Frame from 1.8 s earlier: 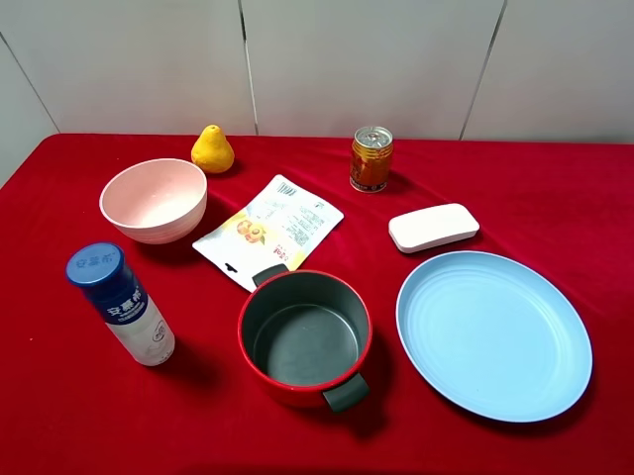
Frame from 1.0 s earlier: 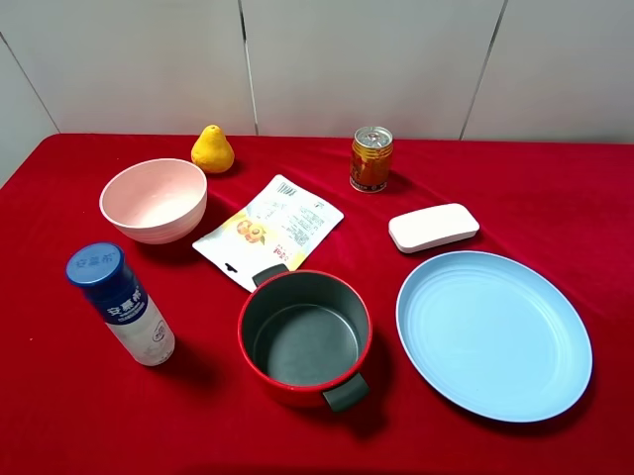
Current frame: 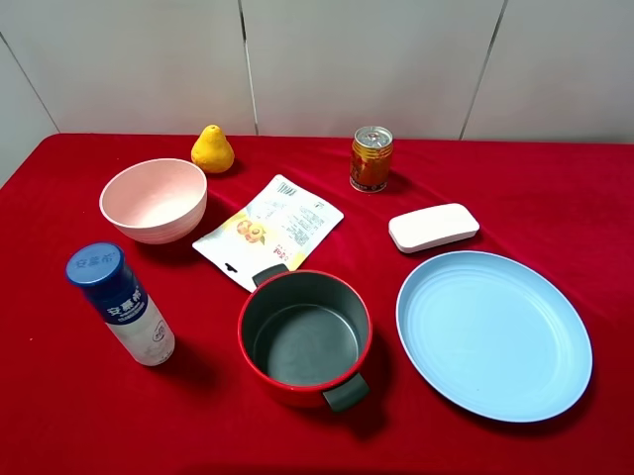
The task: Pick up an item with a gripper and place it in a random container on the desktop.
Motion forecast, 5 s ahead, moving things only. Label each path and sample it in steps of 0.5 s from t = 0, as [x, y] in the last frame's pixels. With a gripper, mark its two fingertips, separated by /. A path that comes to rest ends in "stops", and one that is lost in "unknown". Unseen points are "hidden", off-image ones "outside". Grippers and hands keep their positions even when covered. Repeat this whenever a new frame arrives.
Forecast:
black robot gripper: outside outside outside [489, 171]/[505, 137] [478, 197]/[489, 146] [470, 221]/[476, 164] [462, 232]/[463, 176] [444, 243]/[437, 190] [436, 250]/[427, 200] [434, 254]/[425, 205] [435, 254]/[426, 208]

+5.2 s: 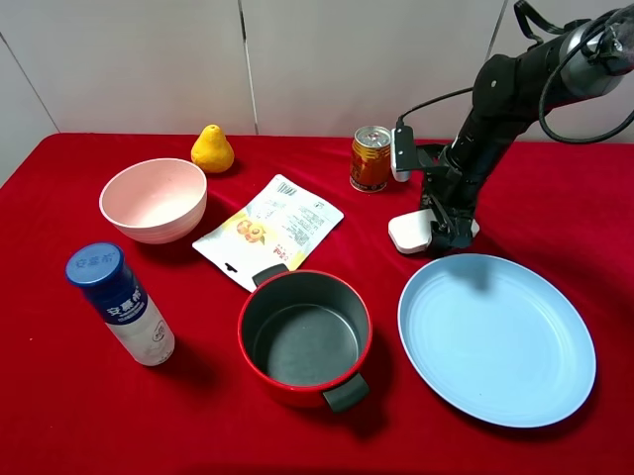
white whiteboard eraser: [434, 229] [436, 230] [436, 224] [440, 208] [446, 197] [459, 200] [479, 214] [499, 239] [511, 283] [504, 292] [507, 299]
black robot gripper: [436, 253]/[427, 210] [433, 249]/[429, 216] [432, 242]/[431, 211] [435, 226]/[440, 196] [439, 214]/[451, 186] [447, 215]/[467, 188] [461, 225]/[486, 200] [471, 244]/[500, 219] [481, 284]/[511, 259] [475, 293]/[506, 268] [477, 300]/[508, 274]

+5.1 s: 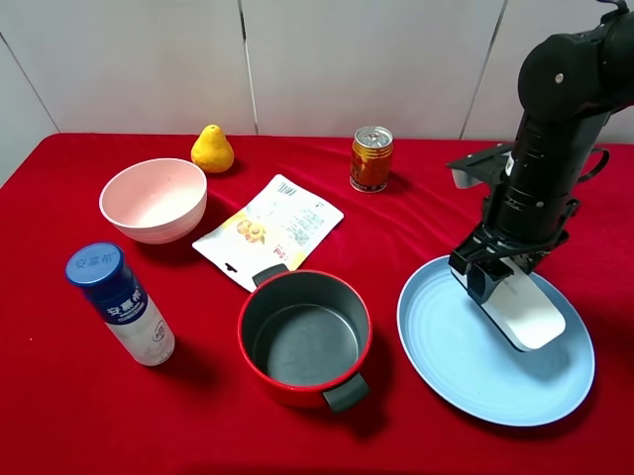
white whiteboard eraser: [508, 301] [503, 302] [492, 311] [483, 320] stops
black robot gripper: [477, 302]/[509, 276] [471, 301]/[506, 277] [465, 302]/[518, 276] [458, 297]/[527, 271] [459, 248]/[536, 228] [495, 186]/[585, 167] outside outside outside outside outside

